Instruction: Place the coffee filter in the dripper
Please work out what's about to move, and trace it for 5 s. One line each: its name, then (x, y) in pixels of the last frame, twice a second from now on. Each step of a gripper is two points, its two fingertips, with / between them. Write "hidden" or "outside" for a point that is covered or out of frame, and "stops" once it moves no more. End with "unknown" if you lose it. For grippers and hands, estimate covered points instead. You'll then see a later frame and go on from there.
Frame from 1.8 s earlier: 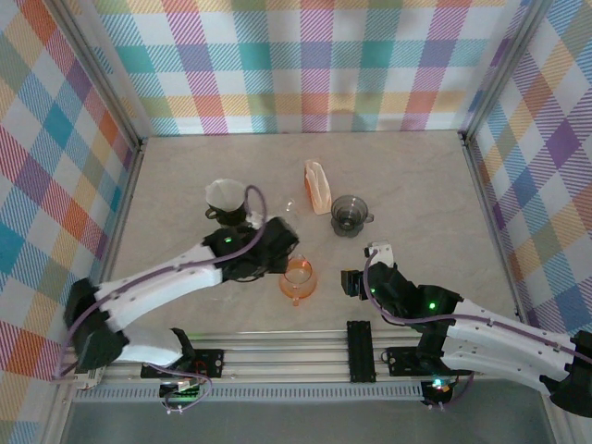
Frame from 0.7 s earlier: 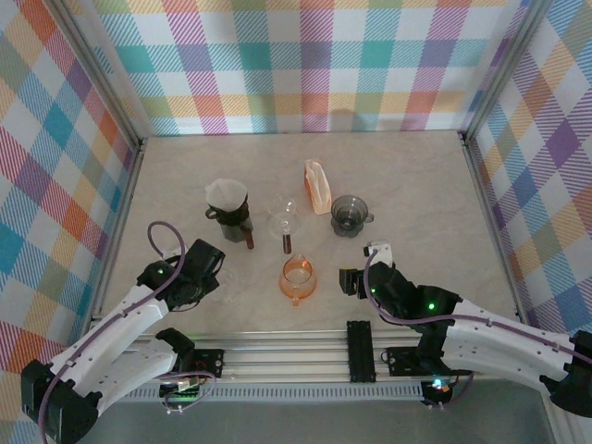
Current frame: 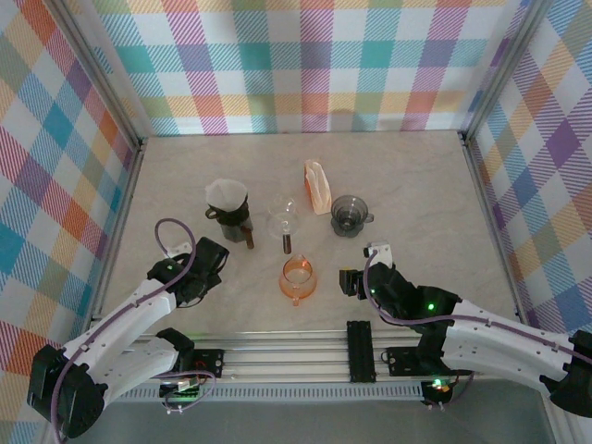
clear glass dripper: (220, 277) (227, 274) (275, 259) (297, 261) stops
robot's left gripper: (198, 279)/(199, 279) (205, 275)/(205, 275) (252, 256)/(252, 256) (276, 255)/(276, 255) (278, 254)/(279, 254) (271, 256)/(284, 255) (244, 244)/(279, 241) (230, 260)/(265, 257) (225, 262)/(260, 259) (222, 261)/(258, 259) (221, 260)/(256, 258)
robot's right gripper: (344, 270)/(370, 265) (344, 272)/(370, 267) (345, 271)/(371, 267) (348, 272)/(374, 269) (348, 272)/(374, 269) (347, 273)/(374, 269) (342, 263)/(367, 260) (313, 198)/(327, 195) (300, 177)/(309, 174) (303, 178)/(312, 176) (306, 176)/(312, 174)

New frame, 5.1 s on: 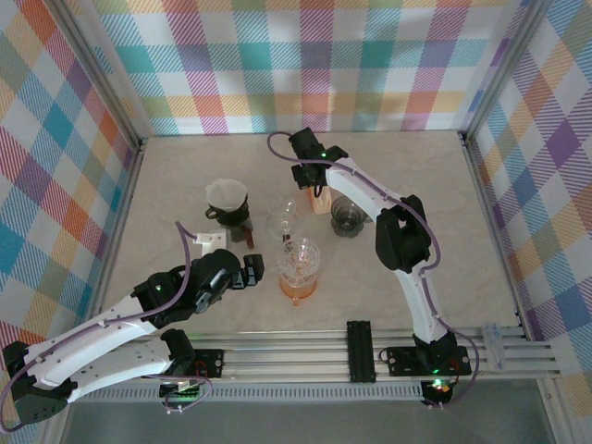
white paper coffee filter: (317, 186) (317, 186) (317, 187) (321, 204) (320, 227) (309, 246) (302, 253) stops
robot's left gripper: (221, 261)/(256, 258) (220, 262)/(255, 259) (219, 262)/(255, 260) (217, 264)/(253, 262) (215, 266)/(251, 263) (214, 266)/(249, 263) (212, 266)/(247, 263) (213, 267)/(248, 264) (214, 268)/(249, 265) (223, 263)/(257, 261) (263, 254)/(278, 254)
robot's right gripper: (307, 176)/(311, 175) (311, 178)/(312, 178) (314, 174)/(315, 174) (322, 188)/(322, 188) (328, 230)/(329, 229) (304, 239)/(305, 239) (292, 257)/(293, 256) (287, 259)/(288, 258) (286, 261)/(291, 257) (284, 261)/(302, 247) (315, 249)/(332, 240)

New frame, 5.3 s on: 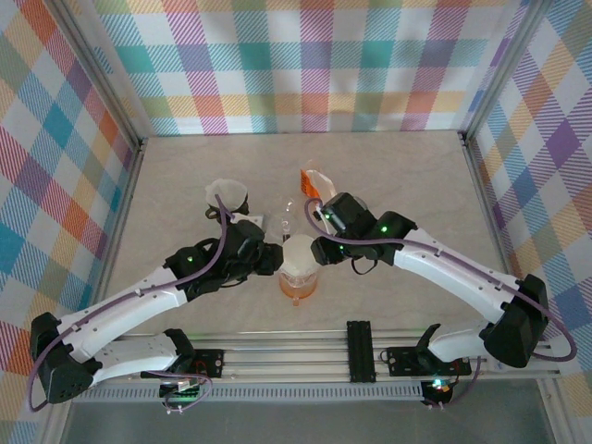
robot's right gripper: (317, 251)/(330, 245) (311, 254)/(331, 245) (298, 258)/(319, 246) (298, 262)/(318, 251) (298, 262)/(318, 250) (297, 259)/(318, 248) (297, 263)/(318, 251) (297, 263)/(318, 251) (296, 258)/(318, 247) (309, 247)/(333, 237) (319, 251)/(344, 242)

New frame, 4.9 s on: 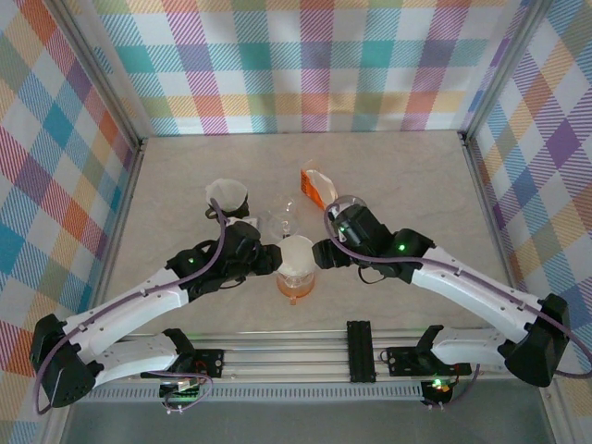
clear glass dripper: (295, 260) (295, 260) (295, 260) (295, 260) (277, 261) (259, 261) (249, 262) stops
orange glass carafe: (295, 278) (295, 278) (295, 278) (295, 278) (279, 279) (262, 281) (253, 281) stops
white paper coffee filter: (295, 255) (295, 255) (295, 255) (295, 255) (277, 256) (259, 256) (248, 256) stops
glass server with wooden handle: (284, 220) (284, 220) (284, 220) (284, 220) (284, 220) (284, 220) (284, 220) (285, 220) (286, 221) (296, 233) (312, 253)
robot's left gripper: (263, 255)/(277, 254) (255, 253)/(276, 250) (224, 253)/(255, 248) (218, 258)/(249, 253) (214, 258)/(246, 253) (206, 261)/(238, 255) (202, 261)/(235, 255) (200, 261)/(233, 254) (198, 261)/(231, 255) stops
robot's right gripper: (318, 251)/(343, 242) (332, 256)/(354, 250) (329, 269)/(342, 268) (320, 277)/(329, 277) (304, 282)/(312, 281) (276, 279)/(284, 278) (283, 277)/(294, 275) (291, 221)/(310, 220) (288, 206)/(301, 206) (299, 212)/(303, 212) (326, 238)/(329, 237)

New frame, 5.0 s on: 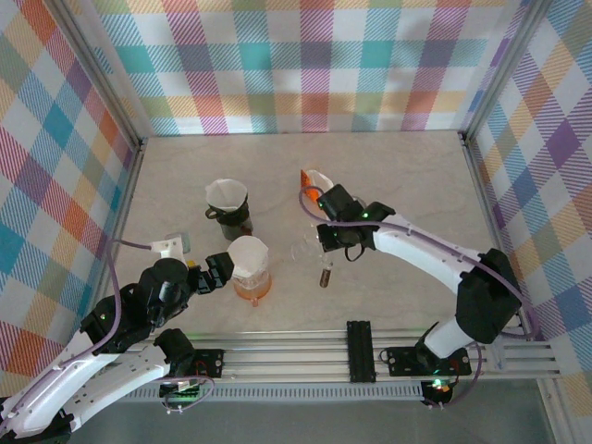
glass server with wooden handle: (312, 253) (316, 271) (317, 277) stops
robot's right gripper: (326, 237)/(329, 236) (329, 261)/(333, 260) (319, 264)/(332, 257) (330, 234)/(352, 229) (354, 209)/(373, 214) (352, 211)/(366, 216) (352, 206)/(366, 212) (350, 213)/(363, 224) (349, 218)/(355, 223) (354, 219)/(355, 220) (366, 222)/(367, 222)

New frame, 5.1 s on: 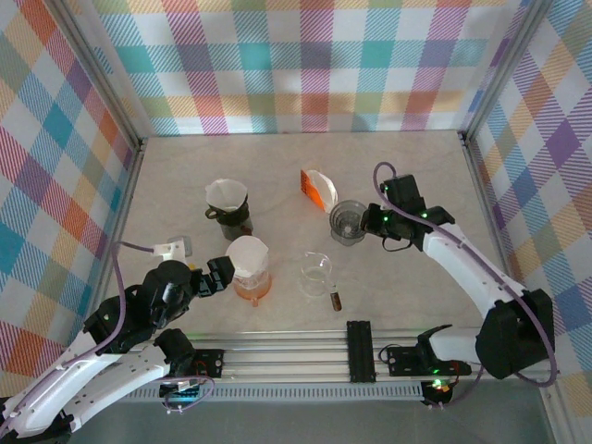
smoky grey dripper: (350, 222) (334, 237) (319, 251) (316, 254) stops
robot's right gripper: (364, 222)/(365, 222) (339, 232)/(340, 232) (328, 246)/(330, 246) (328, 247)/(330, 247) (329, 247)/(331, 247) (331, 248)/(332, 248) (321, 252)/(339, 251) (319, 219)/(340, 215) (314, 193)/(330, 191) (305, 192)/(322, 189) (309, 186)/(322, 183)

